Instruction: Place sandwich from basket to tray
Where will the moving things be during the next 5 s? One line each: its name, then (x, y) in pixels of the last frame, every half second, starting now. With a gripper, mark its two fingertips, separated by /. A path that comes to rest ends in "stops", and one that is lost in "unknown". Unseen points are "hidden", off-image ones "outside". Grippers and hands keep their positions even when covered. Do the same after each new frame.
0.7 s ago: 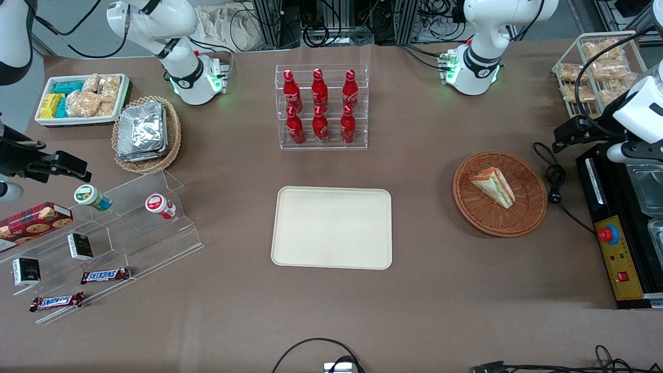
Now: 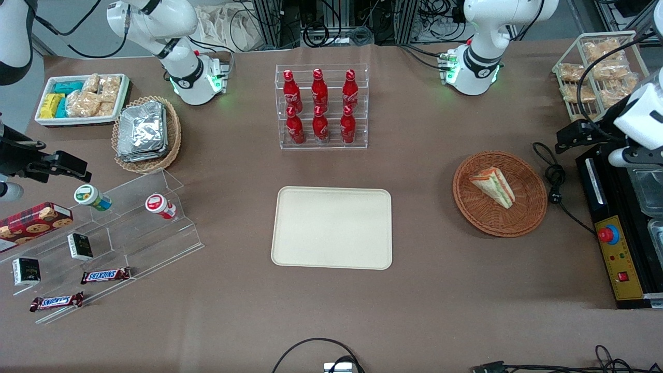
wrapped triangular sandwich: (494, 187) (494, 187) (494, 187) (494, 187) (494, 187) (494, 187) (494, 187) (494, 187) (496, 191) (509, 187) (501, 192)
gripper: (558, 151)/(600, 152) (542, 164)/(578, 157) (524, 177)/(554, 165) (509, 180)/(534, 165) (491, 184)/(513, 169) (484, 185)/(505, 171) (480, 189)/(500, 175) (483, 188)/(495, 180) (489, 186)/(494, 183) (504, 178)/(510, 176) (499, 180)/(506, 181)

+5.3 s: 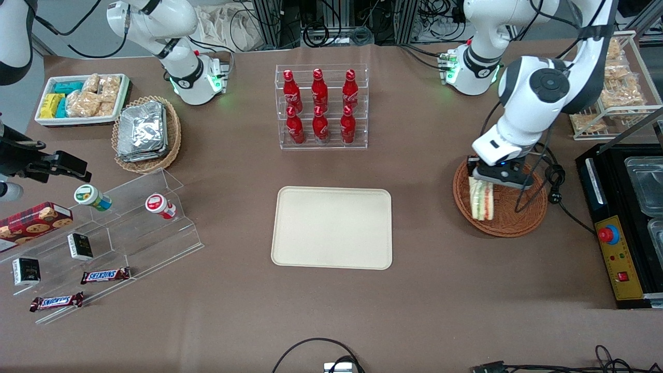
wrapped triangular sandwich: (481, 197) (434, 213) (404, 224) (377, 231) (371, 230) (370, 227) (370, 224) (371, 223) hidden (371, 223) (371, 223)
gripper: (479, 184)/(486, 186) (432, 197)/(439, 199) (402, 206)/(409, 208) (375, 212)/(380, 213) (370, 214)/(375, 215) (368, 213)/(373, 214) (366, 214)/(376, 216) (359, 213)/(382, 217) (359, 226)/(388, 226) (397, 233)/(430, 226) (457, 223)/(493, 212)

